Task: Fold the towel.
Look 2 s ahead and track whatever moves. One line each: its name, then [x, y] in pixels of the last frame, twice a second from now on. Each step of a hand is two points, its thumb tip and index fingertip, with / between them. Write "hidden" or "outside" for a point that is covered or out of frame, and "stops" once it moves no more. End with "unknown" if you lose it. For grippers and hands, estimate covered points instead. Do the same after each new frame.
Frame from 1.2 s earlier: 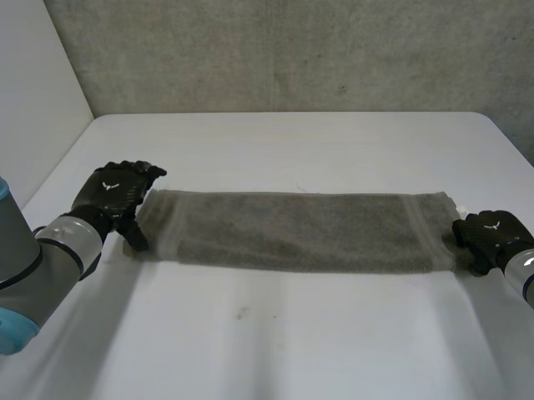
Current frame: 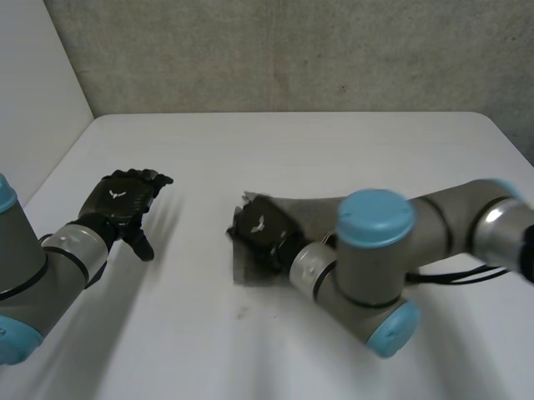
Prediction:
grey towel: [320, 240] [323, 245] [327, 249] [309, 252] [309, 252]
left robot hand: [149, 258]/[172, 181] [153, 260]/[176, 184] [159, 260]/[184, 182] [187, 248]/[208, 169] [273, 237]/[279, 164]
right robot hand: [250, 257]/[229, 234] [353, 253]/[321, 187] [372, 261]/[354, 197] [282, 264]/[254, 217] [350, 250]/[327, 179]

